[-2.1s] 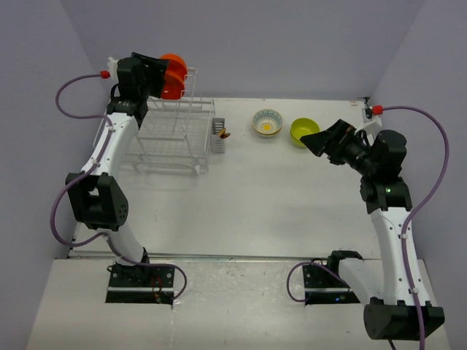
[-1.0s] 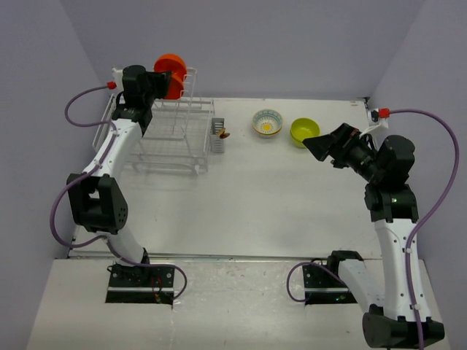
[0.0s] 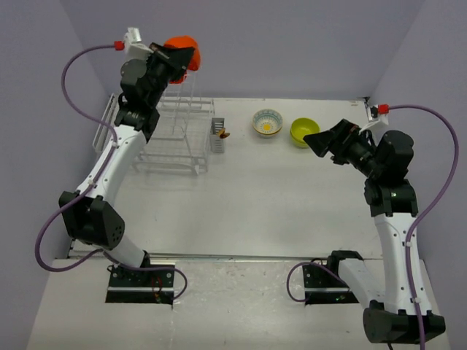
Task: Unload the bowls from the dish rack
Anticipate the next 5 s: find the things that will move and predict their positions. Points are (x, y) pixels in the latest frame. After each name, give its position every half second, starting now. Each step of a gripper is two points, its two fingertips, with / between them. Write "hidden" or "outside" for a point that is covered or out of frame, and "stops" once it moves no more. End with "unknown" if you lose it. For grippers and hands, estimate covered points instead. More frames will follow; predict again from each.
orange bowl: (182, 53) (246, 126) (282, 173) (281, 172) (287, 163) (289, 158) (291, 157) (290, 157) (283, 155) (276, 158) (275, 161)
robot's left gripper: (193, 49)/(193, 49) (289, 150)/(289, 150) (279, 188)/(279, 188) (283, 189)/(283, 190) (285, 182)/(285, 182) (285, 175)/(285, 175) (283, 176)/(283, 176) (284, 176)/(284, 176) (266, 154)/(270, 182) (194, 98)/(224, 105) (160, 95)/(186, 80)
robot's right gripper: (306, 136)/(324, 141) (320, 117)/(343, 126) (300, 138)/(322, 142) (296, 146)/(318, 152) (286, 152)/(304, 155) (292, 156)/(299, 157) (291, 157)/(303, 159) (296, 160)/(299, 160) (293, 153)/(295, 153) (283, 164)/(285, 165) (278, 161)/(290, 169)

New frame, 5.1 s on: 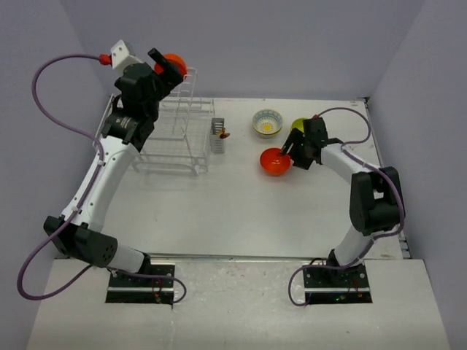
orange bowl: (170, 69) (170, 69) (170, 69) (170, 68) (169, 68) (173, 65) (198, 51) (224, 38) (266, 179) (272, 177) (268, 181)
robot's left gripper: (152, 84)/(174, 66) (166, 74)/(176, 50) (169, 70)/(174, 46) (166, 61)/(167, 54) (172, 54)/(172, 54) (172, 52)/(172, 52) (173, 44)/(173, 44) (228, 32)/(228, 32) (265, 196)/(265, 196) (270, 193)/(270, 194) (267, 196)/(267, 196)
robot's right gripper: (279, 155)/(293, 163) (290, 135)/(308, 143) (290, 149)/(307, 154) (290, 152)/(307, 156) (291, 153)/(309, 156) (292, 154)/(310, 156) (292, 154)/(310, 156) (303, 140)/(323, 146) (303, 125)/(328, 133) (272, 163)/(294, 163) (277, 169)/(281, 169)

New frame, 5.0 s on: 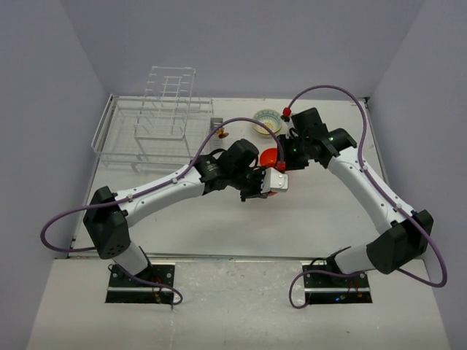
orange bowl: (268, 182) (268, 179) (272, 174) (274, 170) (276, 164) (278, 154) (278, 142) (274, 156) (276, 160) stops
robot's left gripper: (267, 196)/(267, 196) (266, 193)/(266, 193) (265, 185)/(265, 186) (267, 183)/(267, 184) (269, 182)/(269, 183) (268, 159)/(271, 186) (218, 139)/(243, 157) (163, 146)/(195, 141) (151, 148)/(181, 139) (139, 147)/(167, 135) (116, 169)/(146, 159)
robot's right gripper: (276, 169)/(283, 168) (277, 166)/(279, 166) (278, 157)/(279, 157) (278, 154)/(285, 154) (274, 160)/(283, 160) (284, 162)/(286, 162) (289, 145)/(291, 145) (285, 161)/(286, 161) (279, 154)/(293, 159) (296, 143)/(320, 151) (345, 161)/(376, 166)

